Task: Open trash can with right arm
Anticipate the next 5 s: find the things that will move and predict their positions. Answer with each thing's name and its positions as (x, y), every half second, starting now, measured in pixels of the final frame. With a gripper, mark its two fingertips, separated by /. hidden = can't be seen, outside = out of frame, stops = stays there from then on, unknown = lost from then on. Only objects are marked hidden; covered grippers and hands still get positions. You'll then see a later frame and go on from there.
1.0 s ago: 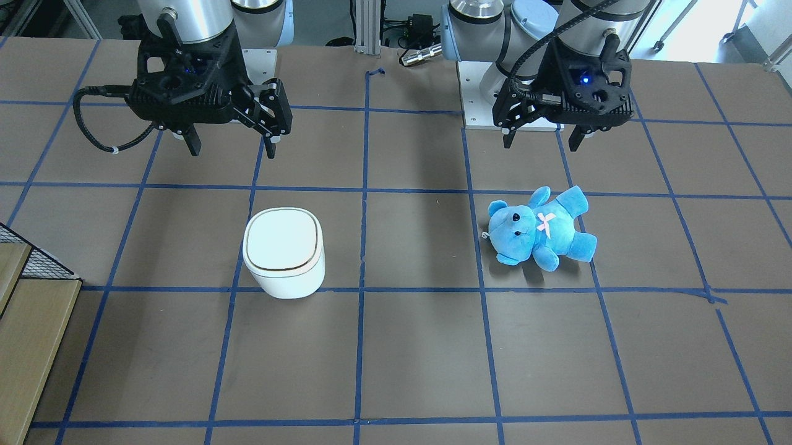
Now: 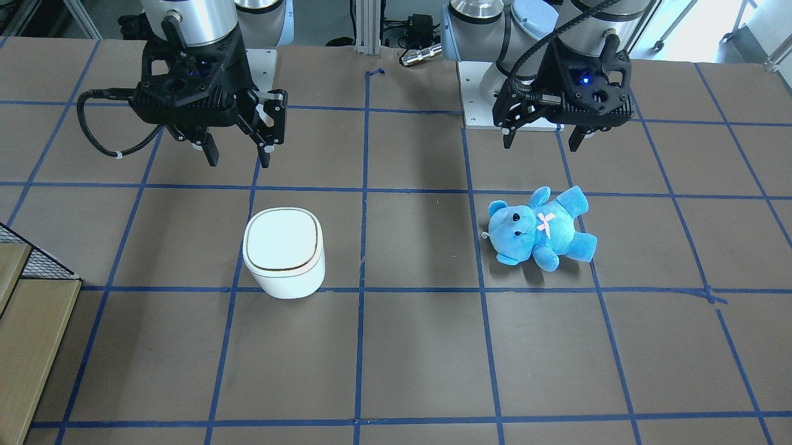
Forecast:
white trash can lid: (281, 237) (281, 237) (281, 237) (281, 238) (281, 238) (281, 238) (284, 235) (290, 229) (296, 222) stops
robot's right gripper: (270, 163)/(211, 161) (258, 183)/(258, 183) (271, 222)/(271, 222) (277, 234)/(277, 234) (271, 229)/(270, 229) (274, 231)/(274, 231) (277, 240)/(277, 240) (277, 239)/(277, 239) (269, 203)/(232, 202) (270, 158)/(199, 157) (270, 156)/(199, 154)

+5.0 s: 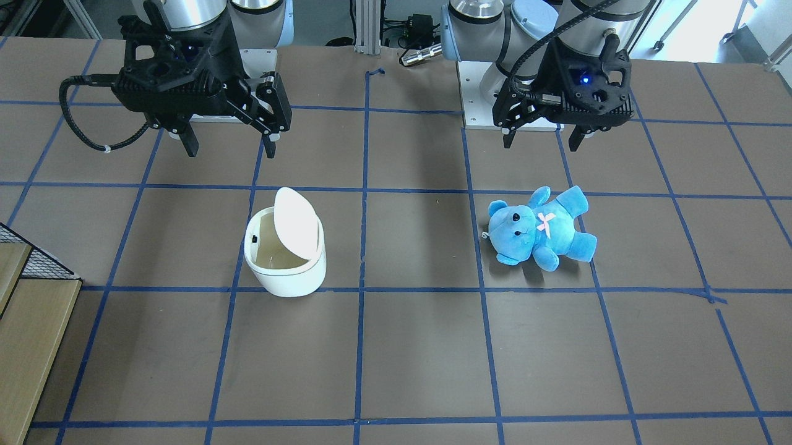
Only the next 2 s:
robot's right gripper: (270, 156)/(198, 154) (273, 155)/(202, 153) (284, 168)/(224, 167) (306, 196)/(300, 197) (305, 210)/(305, 210)

